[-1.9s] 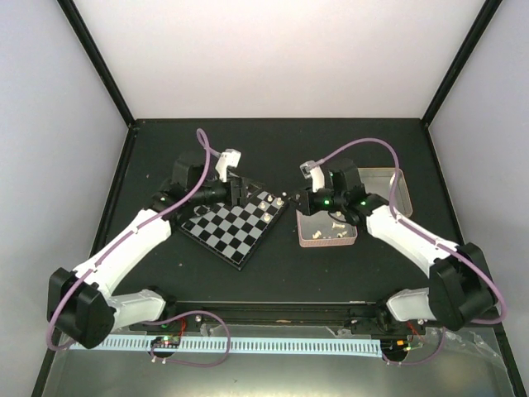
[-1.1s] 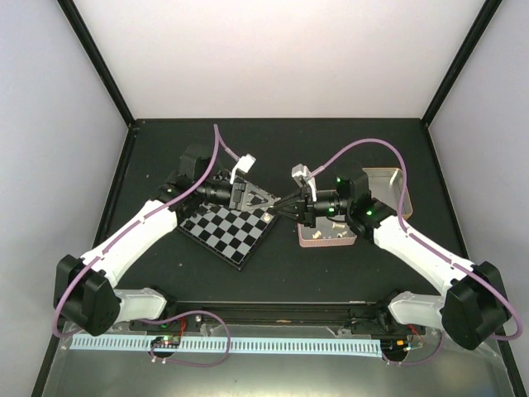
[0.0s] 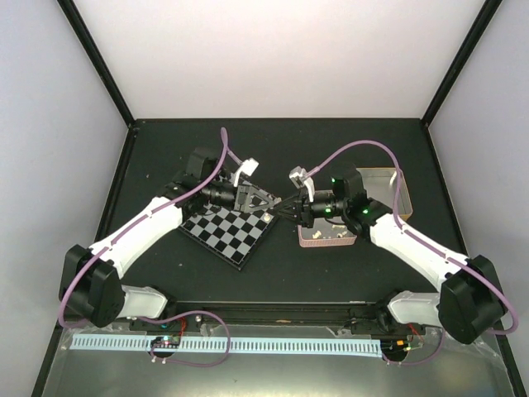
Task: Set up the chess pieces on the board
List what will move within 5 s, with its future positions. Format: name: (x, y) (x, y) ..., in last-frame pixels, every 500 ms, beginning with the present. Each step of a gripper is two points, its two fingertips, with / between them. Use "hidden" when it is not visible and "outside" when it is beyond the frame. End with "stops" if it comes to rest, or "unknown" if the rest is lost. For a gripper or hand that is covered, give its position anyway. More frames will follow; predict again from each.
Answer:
white chess pawn: (274, 205) hidden hidden hidden hidden hidden hidden (259, 213) stops
robot's left gripper: (273, 205)/(273, 205) (259, 200)/(261, 200) (251, 201)/(253, 201) (255, 206)/(257, 206) (254, 208)/(260, 209) (250, 208)/(261, 210) (249, 206)/(259, 208) (238, 197)/(249, 198) (237, 200)/(248, 201) (238, 199)/(249, 200) (240, 197)/(253, 198)
robot's right gripper: (273, 211)/(273, 209) (274, 205)/(284, 195) (296, 194)/(314, 192) (297, 198)/(315, 197) (297, 200)/(315, 199) (298, 201)/(316, 201) (303, 199)/(317, 200) (310, 200)/(322, 201) (316, 200)/(326, 202) stops

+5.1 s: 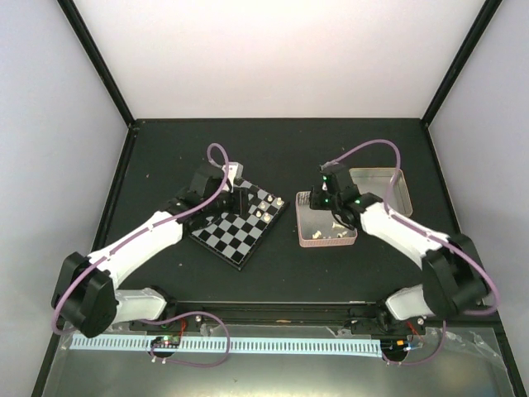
robot's left gripper: (243, 194)/(256, 195) (266, 190)/(273, 191) (272, 197)/(274, 195) (275, 201)/(277, 199) (276, 201)/(277, 200) (267, 199)/(268, 199) (254, 215)/(256, 216) stops
robot's right gripper: (312, 193)/(315, 193) (279, 195)/(280, 193) (276, 206)/(277, 204) (276, 204)/(276, 202) (276, 204)/(277, 202) (279, 202)/(289, 189) (299, 188)/(316, 184) (302, 188)/(320, 186) stops

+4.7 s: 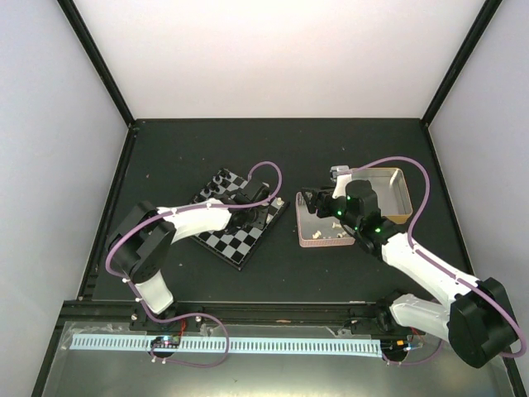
white chess piece: hidden hidden hidden hidden hidden (339, 213) hidden hidden hidden (277, 208) (275, 208)
robot's left gripper: (256, 214)/(258, 214) (253, 215)/(255, 216) (245, 218)/(256, 222) (239, 203)/(255, 206) (229, 192)/(247, 196) (233, 192)/(250, 197) (234, 193)/(252, 198) (237, 193)/(254, 196) (255, 190)/(267, 194) (273, 204)/(276, 207) (274, 205)/(275, 206)
robot's right gripper: (303, 190)/(321, 189) (302, 191)/(320, 190) (302, 192)/(319, 190) (319, 192)/(336, 195) (332, 199)/(343, 200) (329, 203)/(338, 203) (331, 207)/(334, 207) (318, 195)/(320, 195) (280, 209)/(281, 207) (276, 211)/(276, 209) (274, 211)/(275, 209)

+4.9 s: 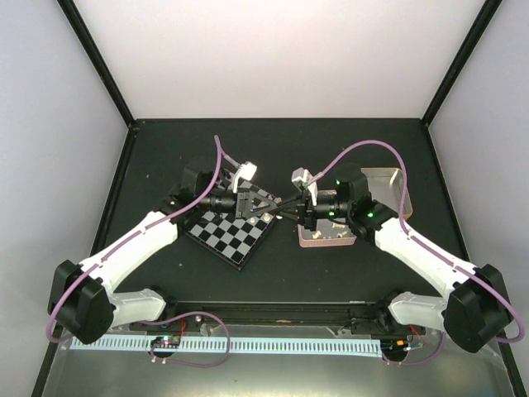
white chess piece: (275, 208) (274, 208) hidden hidden hidden hidden hidden (263, 223) stops
robot's left gripper: (275, 206)/(275, 206) (272, 203)/(273, 204) (247, 205)/(249, 205) (255, 218)/(258, 219) (263, 218)/(265, 219) (262, 219)/(265, 220) (256, 217)/(265, 220) (244, 195)/(258, 199) (229, 193)/(246, 198) (227, 199)/(244, 203) (231, 197)/(249, 201)
robot's right gripper: (274, 211)/(275, 209) (271, 215)/(275, 203) (276, 205)/(291, 192) (288, 199)/(307, 191) (288, 197)/(307, 190) (288, 198)/(307, 191) (289, 198)/(308, 191) (320, 195)/(335, 197) (326, 218)/(340, 220) (330, 226)/(344, 228) (324, 216)/(338, 219)

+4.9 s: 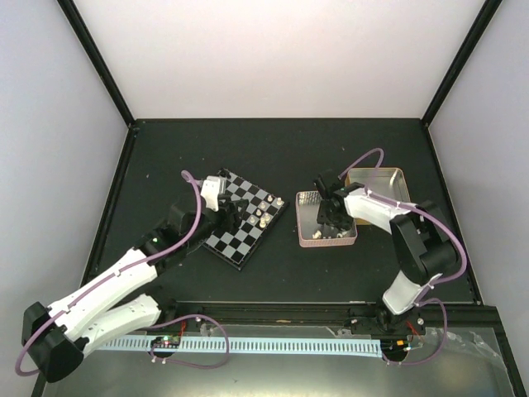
tall white chess piece: hidden hidden hidden hidden (298, 186) (282, 198) (274, 208) (272, 211) (268, 211) hidden hidden
robot's left gripper: (230, 198)/(248, 202) (233, 190)/(251, 194) (233, 189)/(251, 193) (233, 189)/(251, 194) (230, 189)/(247, 191) (254, 186)/(261, 190) (268, 202)/(269, 205) (273, 205)/(273, 205) (261, 201)/(263, 201) (248, 212)/(250, 212) (253, 218)/(255, 219)
robot's right gripper: (325, 219)/(340, 222) (324, 212)/(333, 214) (327, 219)/(337, 221) (330, 219)/(334, 220) (308, 195)/(311, 196) (279, 207)/(279, 205) (276, 215)/(275, 212) (274, 216)/(273, 213) (273, 215)/(278, 201) (293, 190)/(313, 187) (308, 189)/(331, 192)

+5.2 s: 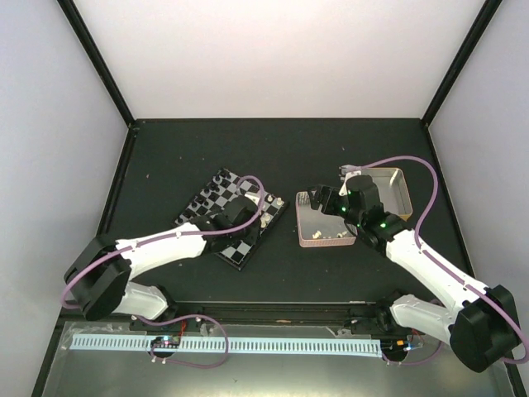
white chess piece: hidden hidden hidden hidden hidden hidden hidden hidden hidden (311, 194) (288, 202)
robot's left gripper: (254, 223)/(256, 223) (257, 227)/(259, 228) (252, 227)/(258, 228) (247, 220)/(260, 224) (233, 202)/(253, 207) (229, 201)/(252, 207) (233, 201)/(255, 208) (235, 202)/(257, 209) (236, 203)/(257, 210) (246, 205)/(267, 213) (267, 206)/(282, 214)
robot's right gripper: (309, 189)/(333, 193) (310, 189)/(334, 194) (310, 191)/(334, 196) (312, 194)/(333, 198) (329, 208)/(340, 209) (335, 209)/(345, 211) (340, 205)/(347, 207) (338, 207)/(344, 209) (335, 205)/(339, 206) (316, 188)/(319, 191) (286, 200)/(287, 203)

